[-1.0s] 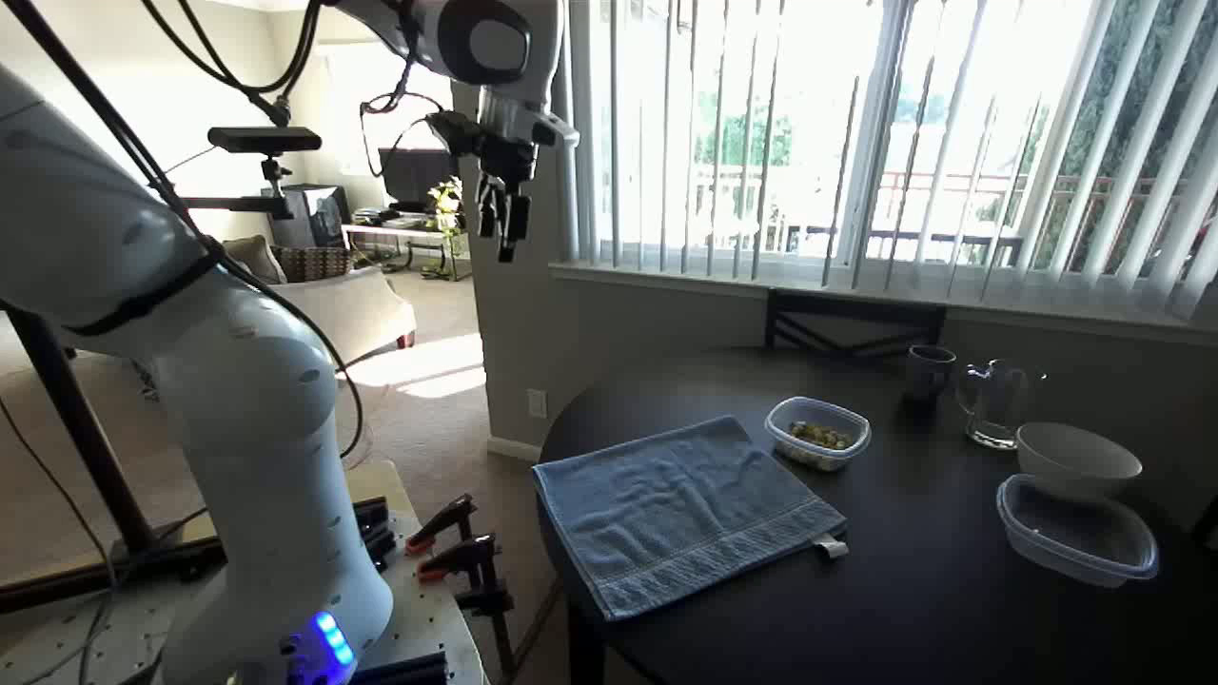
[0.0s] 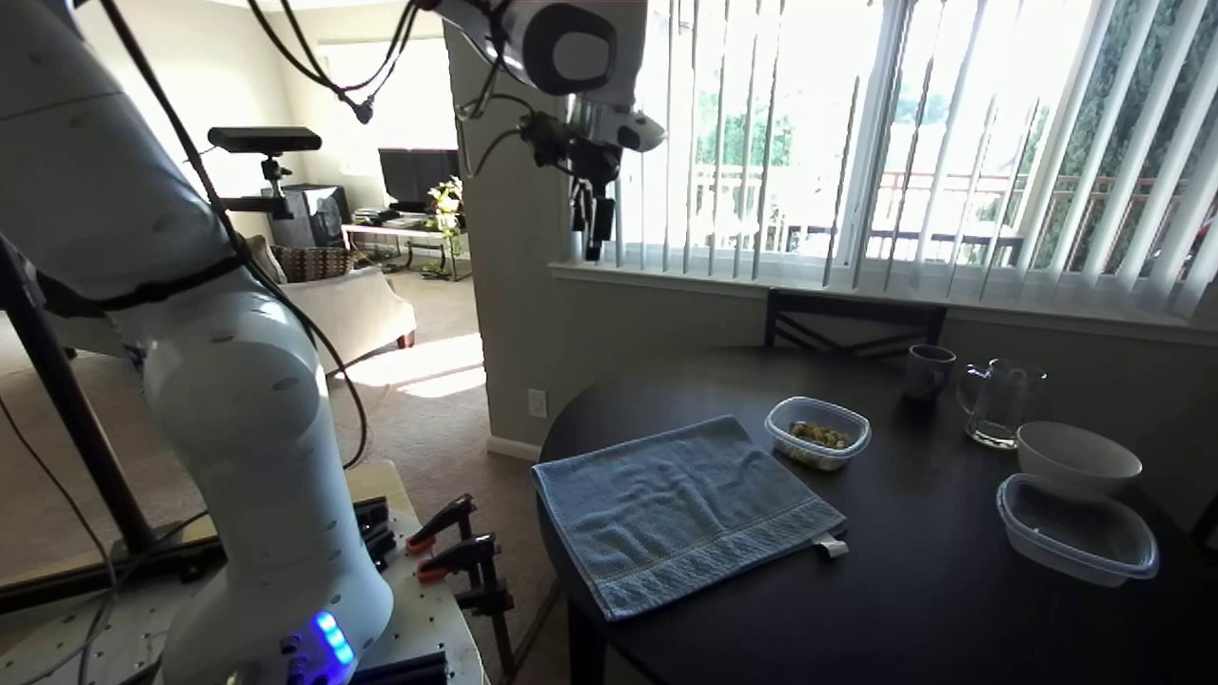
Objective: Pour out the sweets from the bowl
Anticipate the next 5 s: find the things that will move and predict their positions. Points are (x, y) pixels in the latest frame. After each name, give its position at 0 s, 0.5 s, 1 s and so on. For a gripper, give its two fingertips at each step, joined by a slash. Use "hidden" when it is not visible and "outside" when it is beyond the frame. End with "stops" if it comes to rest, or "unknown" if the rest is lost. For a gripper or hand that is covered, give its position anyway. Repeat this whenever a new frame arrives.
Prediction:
clear plastic bowl of sweets: (818, 434) (818, 434) (818, 434) (818, 434) (818, 434) (818, 434) (822, 435) (835, 440) (844, 434) (851, 423) (813, 445)
gripper: (591, 261)/(579, 235) (669, 327)/(671, 298) (719, 365)/(733, 335) (723, 366)/(738, 336) (763, 401)/(786, 375) (790, 452)/(822, 434) (789, 464)/(815, 453) (803, 465)/(814, 461) (817, 450)/(819, 449) (835, 428)/(837, 427) (790, 437)/(792, 438)

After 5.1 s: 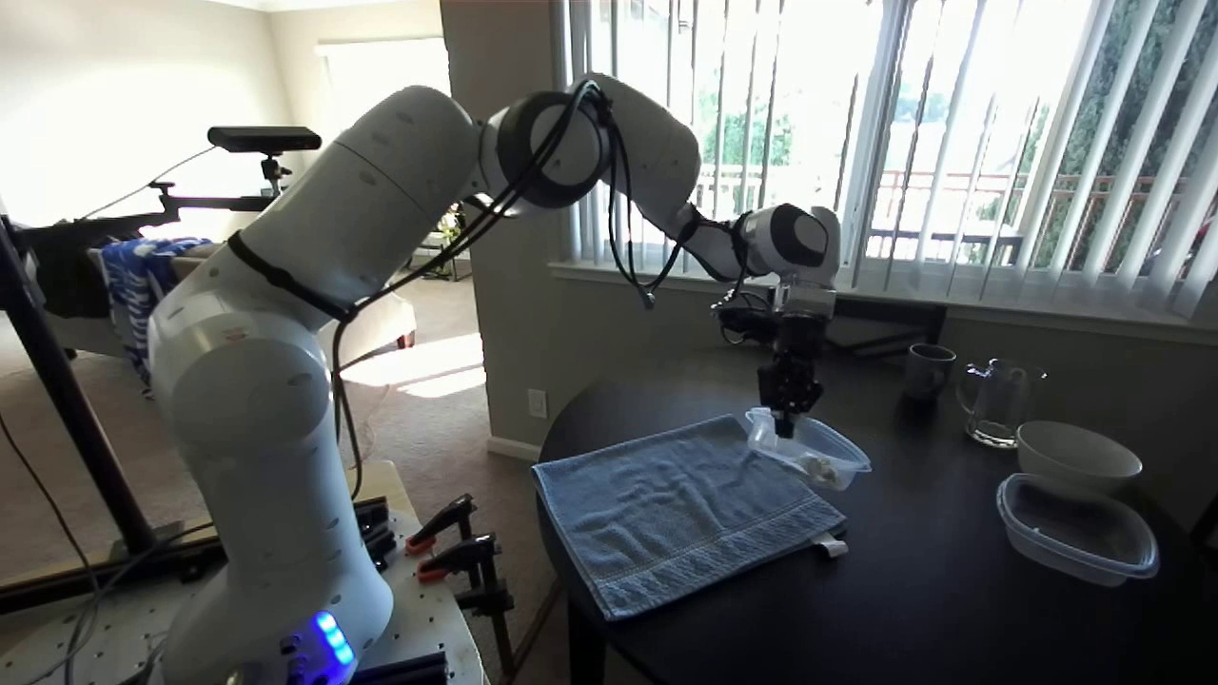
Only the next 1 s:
clear plastic bowl of sweets: (807, 449) (746, 446) (710, 424)
gripper: (783, 438)/(785, 439) (727, 421)/(729, 423) (701, 384)/(702, 387)

